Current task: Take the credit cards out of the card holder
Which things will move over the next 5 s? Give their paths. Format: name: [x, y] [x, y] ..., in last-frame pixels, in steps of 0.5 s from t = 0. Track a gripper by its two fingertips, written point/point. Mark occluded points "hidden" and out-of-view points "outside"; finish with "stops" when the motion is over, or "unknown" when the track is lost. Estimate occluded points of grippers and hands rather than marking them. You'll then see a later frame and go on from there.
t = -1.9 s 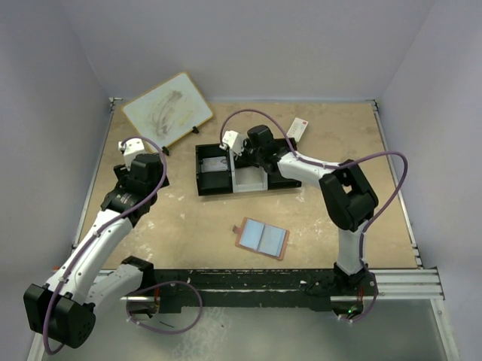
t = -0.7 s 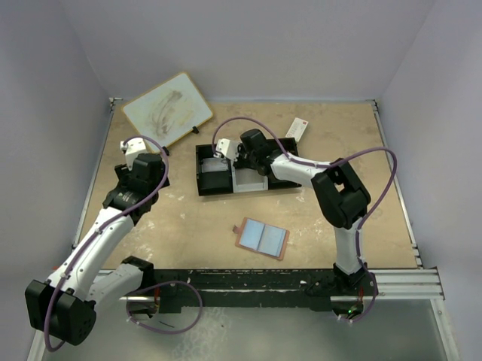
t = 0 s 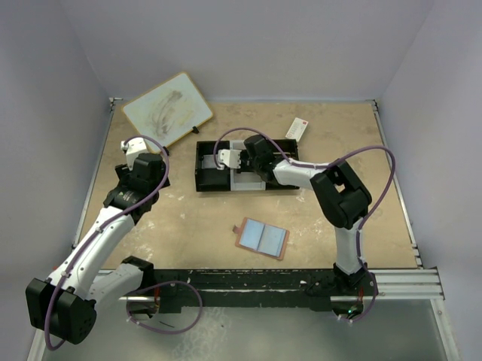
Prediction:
robot's left gripper: [135, 182]/[157, 175] [135, 182]/[158, 175] [135, 182]/[158, 175] [137, 182]/[160, 176] [150, 183]/[173, 177] [198, 208]/[218, 205] [216, 225]/[234, 224] [227, 234]/[238, 234] [235, 239]/[238, 240] stops
robot's right gripper: [249, 157]/[249, 157] [249, 161]/[249, 160] [248, 160]/[248, 155] [260, 139]/[279, 128] [271, 201]/[286, 204] [266, 221]/[278, 225] [268, 233]/[280, 237] [266, 233]/[276, 237] [261, 229]/[268, 233] [259, 228]/[265, 231] [258, 226]/[261, 227]

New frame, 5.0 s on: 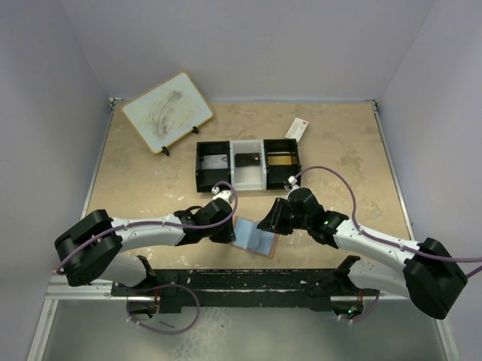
brown card holder with blue sleeves: [254, 237] [254, 237] [253, 237] [249, 235] [244, 232] [240, 229] [238, 230] stops
robot's left gripper: [235, 238]/[236, 238] [234, 238]/[235, 238] [234, 238]/[235, 238] [233, 238]/[234, 238] [228, 230]/[229, 230] [222, 223]/[225, 223] [221, 226]/[222, 226] [208, 235]/[214, 234] [213, 221]/[221, 220] [218, 229]/[222, 229] [217, 231]/[218, 231]
robot's right gripper: [258, 226]/[261, 228] [257, 229]/[261, 230] [249, 227]/[254, 228] [249, 227]/[252, 228] [239, 225]/[245, 226] [236, 222]/[242, 223] [226, 213]/[232, 215] [227, 213]/[234, 214] [232, 223]/[238, 224] stops

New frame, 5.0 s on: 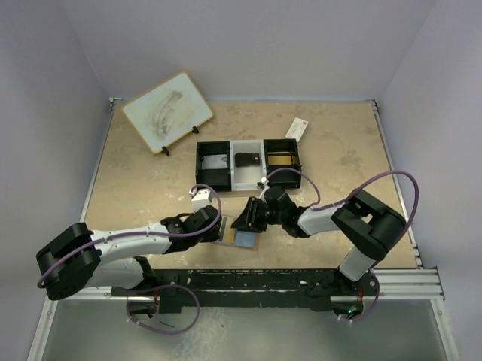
robot's left gripper: [217, 231]/[218, 231] [216, 231]/[218, 231] [216, 231]/[217, 231] [215, 226]/[220, 226] [221, 228]/[223, 228] [216, 232]/[218, 232] [217, 232]/[218, 232] [215, 232]/[217, 232] [215, 230]/[217, 230] [225, 223]/[227, 223] [221, 230]/[223, 229]
robot's right gripper: [232, 226]/[237, 228] [233, 227]/[234, 228] [236, 228]/[236, 228] [239, 229]/[239, 229] [237, 227]/[238, 227] [235, 226]/[238, 227] [231, 228]/[234, 229] [235, 229]/[235, 229] [241, 231]/[241, 231] [236, 229]/[239, 230] [233, 228]/[237, 230]

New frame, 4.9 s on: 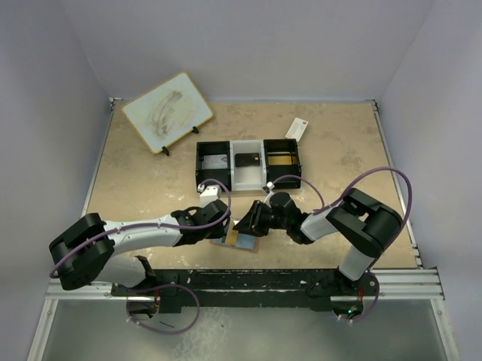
gold card with black stripe: [231, 232] [236, 231] [240, 232] [239, 231] [239, 229] [260, 190] [305, 148] [286, 155] [279, 158] [279, 159] hidden
robot's left gripper: [221, 230]/[223, 229] [220, 230]/[222, 230] [218, 230]/[220, 230] [226, 232]/[228, 232] [226, 232]/[228, 232] [214, 220]/[223, 220] [182, 193]/[202, 191] [167, 193]/[190, 191] [164, 191]/[187, 189] stops
robot's right gripper: [234, 228]/[237, 230] [238, 229]/[238, 229] [243, 230]/[243, 230] [240, 229]/[242, 230] [240, 228]/[240, 228] [264, 185]/[264, 185] [307, 149]/[307, 149] [291, 153]/[291, 153] [284, 149]/[284, 149] [279, 152]/[279, 152] [277, 156]/[277, 153]

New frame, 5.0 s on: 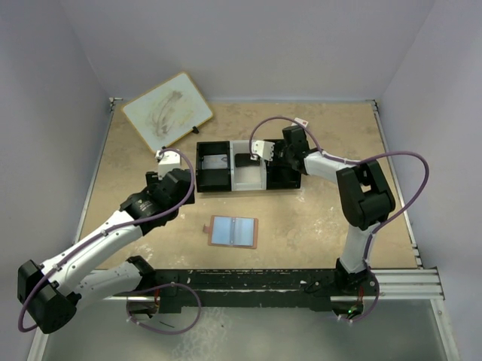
robot's left gripper: [163, 190]/[186, 189] [164, 191]/[187, 190] [175, 199]/[197, 197] [192, 222]/[210, 219] [198, 229]/[215, 226] [206, 230]/[211, 229] stops
robot's right gripper: [277, 156]/[277, 153] [277, 159]/[280, 146] [273, 149]/[287, 143] [245, 214]/[255, 214] [241, 229]/[250, 231] [237, 229]/[245, 231] [229, 229]/[238, 231] [212, 224]/[220, 224] [221, 218]/[230, 218] [245, 229]/[255, 231] [243, 230]/[252, 232]

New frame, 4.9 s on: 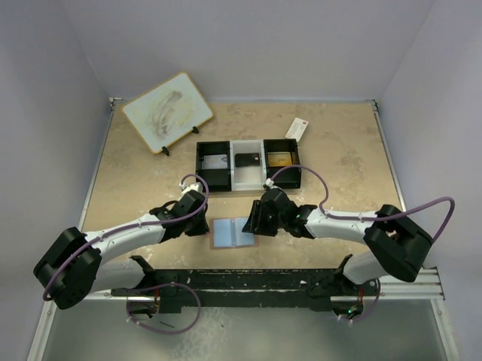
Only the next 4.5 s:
robot's right gripper: [243, 230]/[253, 232] [241, 228]/[248, 229] [239, 226]/[247, 226] [234, 226]/[249, 227] [235, 225]/[251, 225] [229, 227]/[244, 227] [212, 226]/[224, 226] [222, 217]/[235, 217] [239, 231]/[254, 232] [241, 229]/[255, 230]

